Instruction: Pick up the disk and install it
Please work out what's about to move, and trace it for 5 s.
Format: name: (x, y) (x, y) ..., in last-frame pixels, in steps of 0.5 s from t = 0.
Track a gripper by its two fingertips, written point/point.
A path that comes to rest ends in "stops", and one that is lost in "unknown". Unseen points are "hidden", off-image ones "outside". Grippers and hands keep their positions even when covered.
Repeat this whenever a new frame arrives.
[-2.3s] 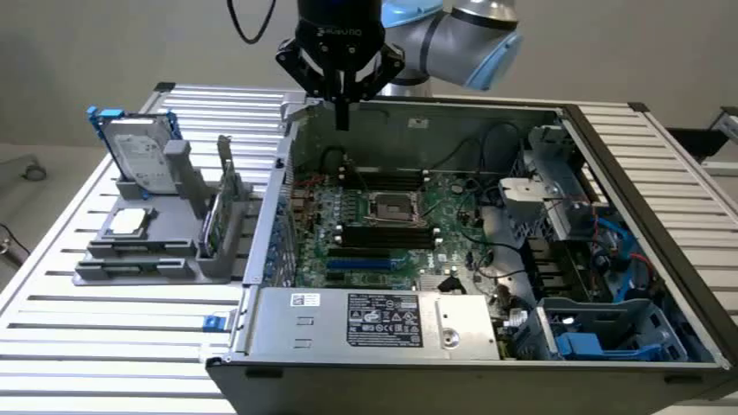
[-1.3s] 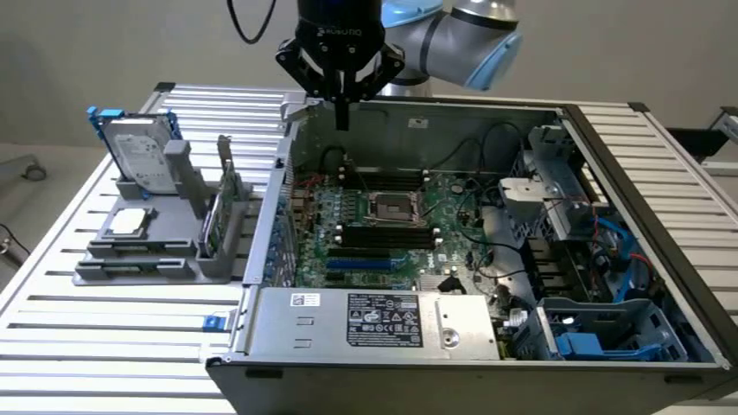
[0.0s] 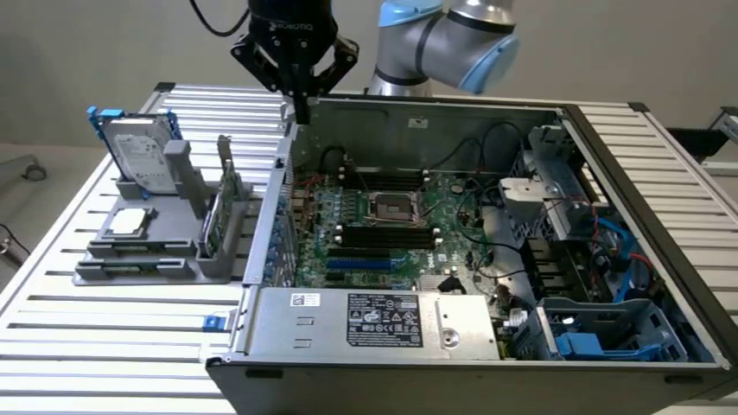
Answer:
gripper: (305, 123)/(304, 123) (287, 120)/(287, 120) (271, 116)/(270, 116) (255, 113)/(255, 113) (241, 109)/(241, 109) (227, 105)/(227, 105) (214, 102)/(213, 102) (201, 98)/(200, 98) (188, 94)/(187, 94) (175, 91)/(174, 91) (162, 87)/(161, 87)

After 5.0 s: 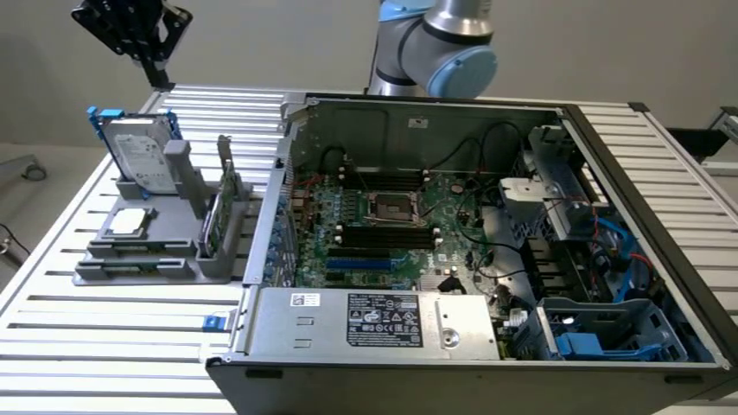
gripper: (162, 87)/(161, 87) (148, 84)/(148, 84) (134, 82)/(134, 81) (120, 79)/(120, 79) (107, 76)/(106, 76) stops

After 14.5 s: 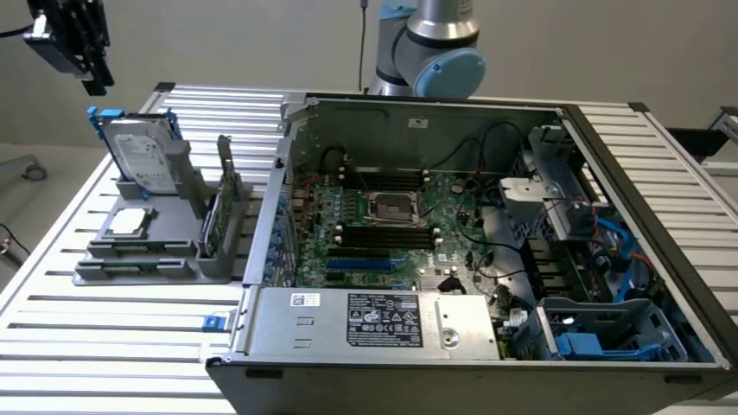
gripper: (107, 91)/(103, 97) (110, 89)/(101, 102) (111, 95)/(103, 108) (113, 101)/(105, 114) (116, 106)/(108, 119) (120, 109)/(109, 125) (122, 114)/(112, 131) (123, 120)/(114, 136) (124, 124)/(115, 141) (127, 129)/(117, 146) (128, 131)/(119, 147)

